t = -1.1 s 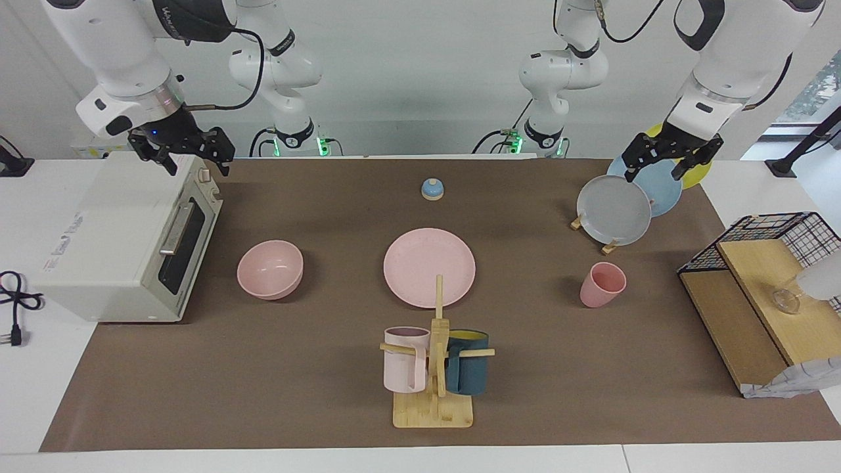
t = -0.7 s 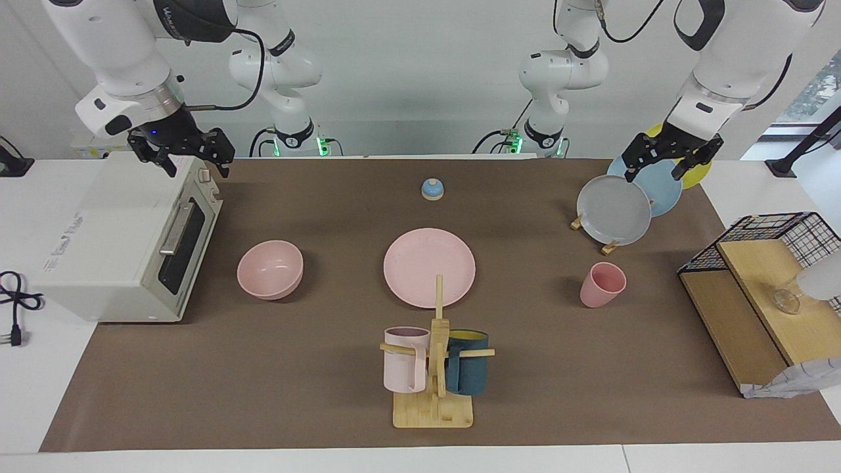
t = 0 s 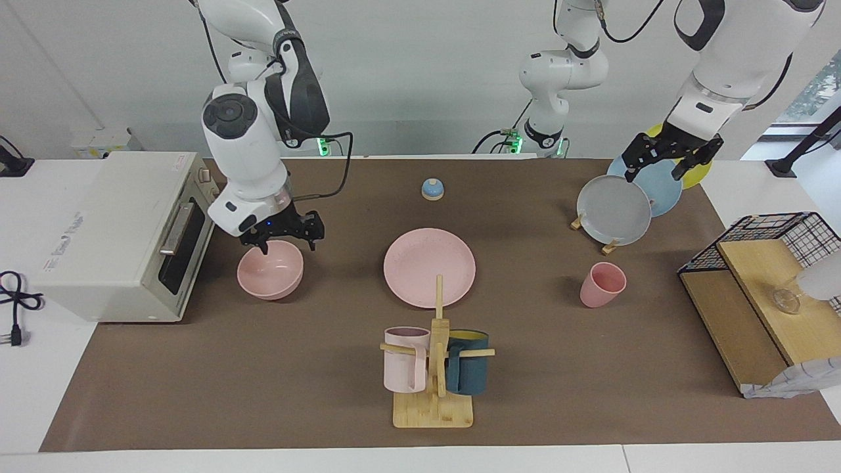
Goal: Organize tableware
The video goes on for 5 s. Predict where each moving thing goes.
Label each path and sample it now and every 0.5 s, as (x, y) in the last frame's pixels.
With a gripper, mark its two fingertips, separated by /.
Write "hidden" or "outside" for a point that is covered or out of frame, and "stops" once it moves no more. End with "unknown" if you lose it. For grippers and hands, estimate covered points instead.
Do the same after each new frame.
pink bowl: (269, 269) (269, 269) (269, 269) (271, 272) (334, 264) (396, 256) (430, 253) stops
robot's left gripper: (632, 179)/(676, 176) (632, 179)/(676, 176) (632, 179)/(676, 176) (630, 179)/(674, 176) (630, 179)/(674, 176) (632, 179)/(676, 177) (624, 221)/(665, 218) (582, 278)/(619, 274) (572, 281)/(608, 276) (574, 287)/(602, 283) (592, 288)/(594, 288)
robot's right gripper: (265, 249)/(309, 246) (291, 262)/(330, 259) (286, 270)/(322, 265) (297, 274)/(311, 271) (310, 263)/(312, 263) (430, 238)/(432, 238) (458, 262)/(460, 262) (458, 259)/(460, 259) (456, 259)/(473, 259) (374, 229)/(407, 228) (249, 198)/(297, 196)

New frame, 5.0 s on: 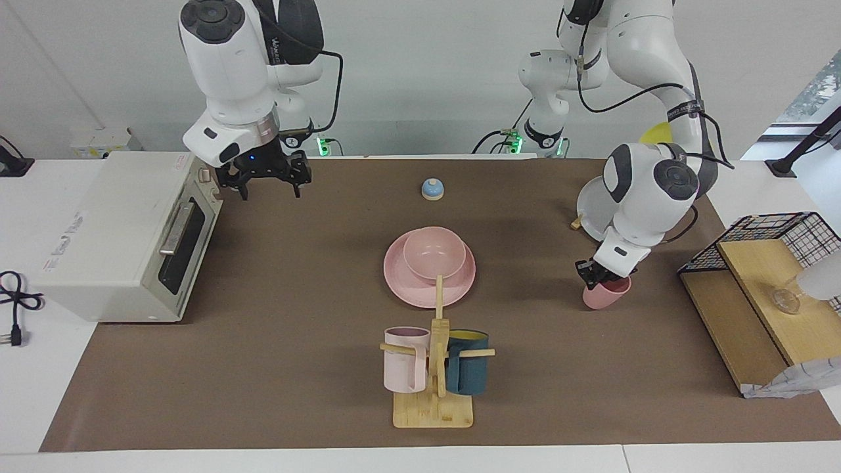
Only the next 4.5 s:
pink handleless cup: (606, 288) (611, 260) (492, 241) (454, 241) (443, 244) (437, 248) stops
robot's left gripper: (592, 288)/(594, 288) (595, 252)/(597, 251) (470, 237)/(471, 236) (429, 246)/(431, 246) (424, 255)/(425, 255) (422, 261)/(426, 259) (440, 258)/(472, 244) (588, 209)/(627, 197) (617, 190)/(658, 184) (616, 184)/(657, 178)
robot's right gripper: (249, 198)/(297, 196) (214, 196)/(261, 196) (202, 195)/(248, 195) (194, 195)/(240, 195) stops

